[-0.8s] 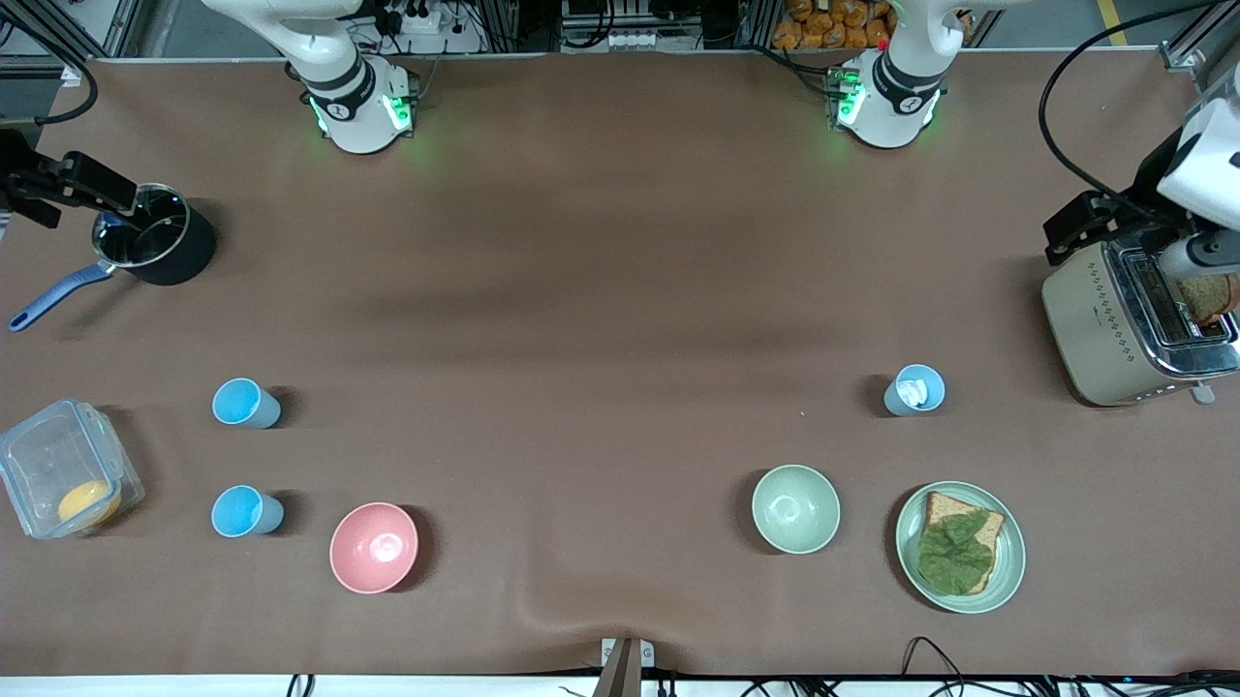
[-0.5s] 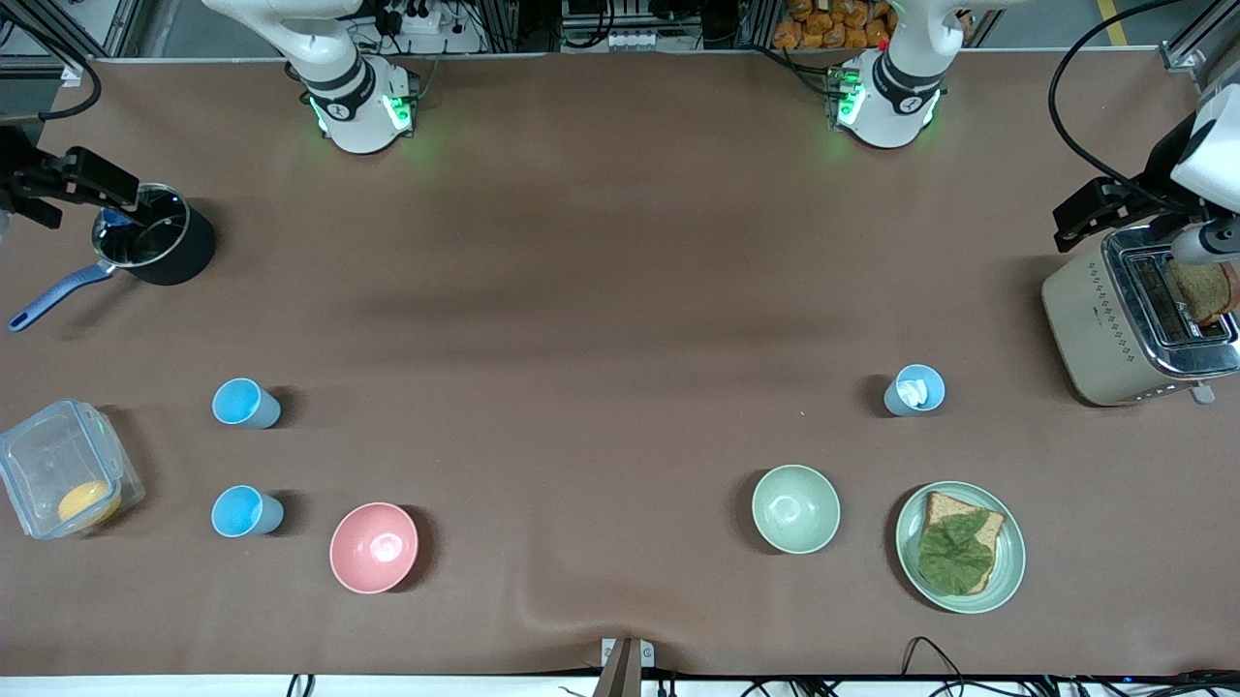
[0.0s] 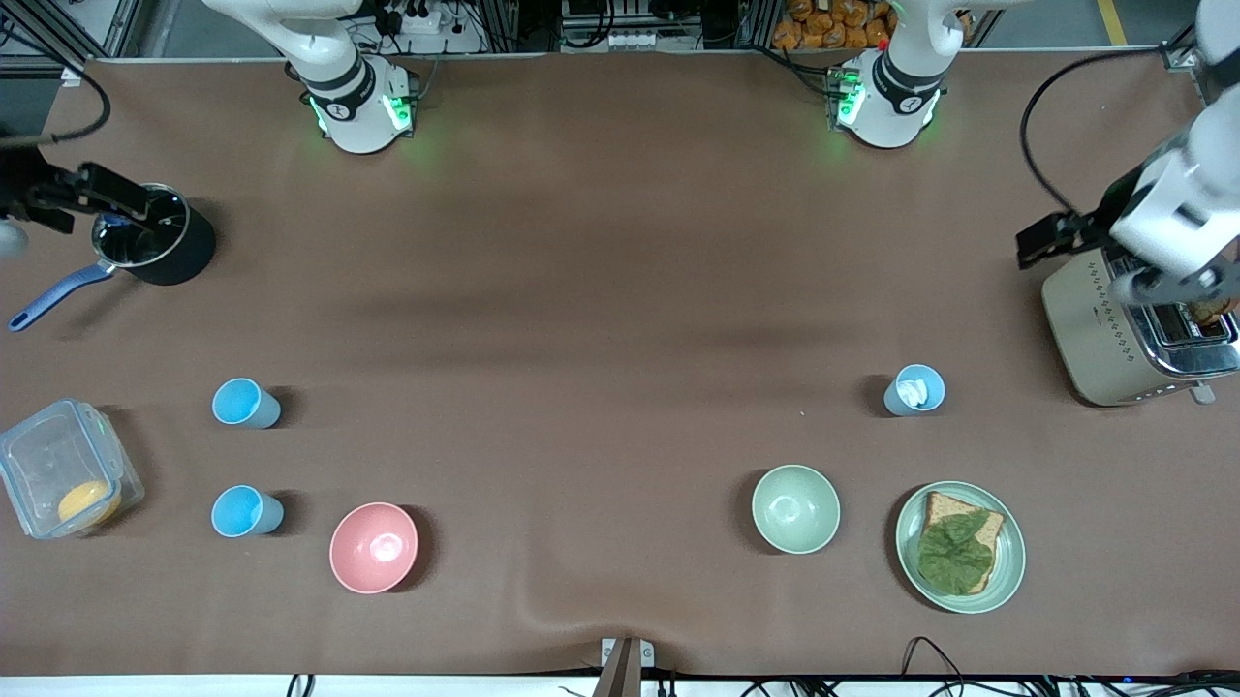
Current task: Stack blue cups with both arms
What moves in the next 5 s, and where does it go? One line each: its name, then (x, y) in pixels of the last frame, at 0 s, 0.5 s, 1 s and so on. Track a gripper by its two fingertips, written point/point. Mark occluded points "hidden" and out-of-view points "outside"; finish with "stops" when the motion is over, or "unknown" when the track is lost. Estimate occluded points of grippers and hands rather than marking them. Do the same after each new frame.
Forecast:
blue cup: (246, 403) (246, 403) (246, 403) (246, 403) (246, 403) (246, 403) (246, 400) (247, 389) (268, 371) (331, 357) (428, 346)
pale blue cup with white contents: (914, 391) (914, 391) (914, 391) (914, 391) (890, 388) (807, 373) (681, 318) (627, 300) stops
robot's left gripper: (1023, 264)/(1102, 257) (969, 340)/(1032, 333) (936, 378)/(991, 372) (923, 386)/(961, 382) (931, 389)/(933, 389) (825, 373)/(827, 373) (692, 311)/(694, 310) (635, 287)/(637, 287) (613, 313)/(642, 301) (643, 317)/(698, 296) (770, 322)/(833, 300)
robot's right gripper: (76, 227)/(154, 225) (101, 323)/(163, 330) (155, 405)/(209, 411) (180, 405)/(231, 410) (196, 400)/(246, 405) (208, 401)/(247, 404) (224, 402)/(226, 402) (227, 397)/(228, 397) (232, 367)/(234, 367) (317, 352)/(319, 353) (403, 337)/(405, 338)

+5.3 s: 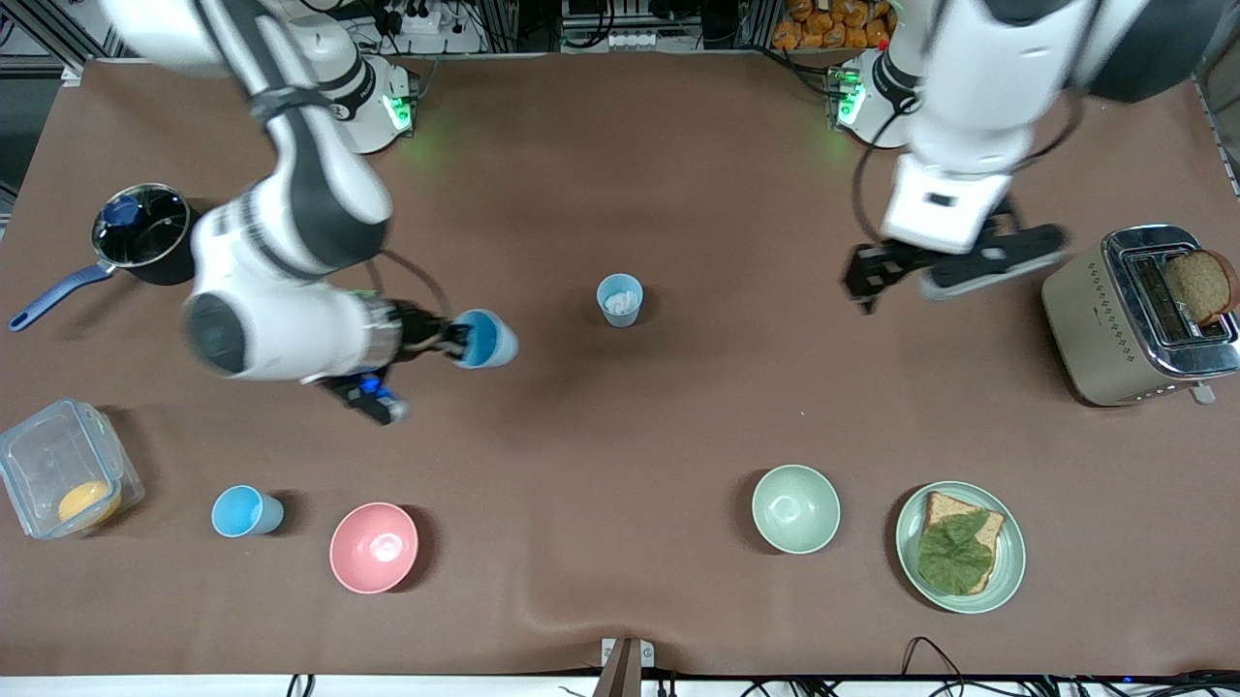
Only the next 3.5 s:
blue cup: (484, 339) (541, 319) (598, 300) (615, 291) stops
robot's left gripper: (862, 310)/(933, 286) (995, 295)/(1078, 274) (1017, 290)/(1096, 270) (1012, 283)/(1090, 264) (1010, 281)/(1087, 264) (1021, 284)/(1098, 268) (1032, 283)/(1111, 271) (1031, 282)/(1111, 271)
robot's right gripper: (466, 330)/(468, 331) (555, 301)/(557, 302) (592, 286)/(594, 287) (602, 277)/(603, 278) (600, 279)/(603, 281) (551, 291)/(585, 317) (359, 332)/(406, 360) (188, 306)/(247, 320)

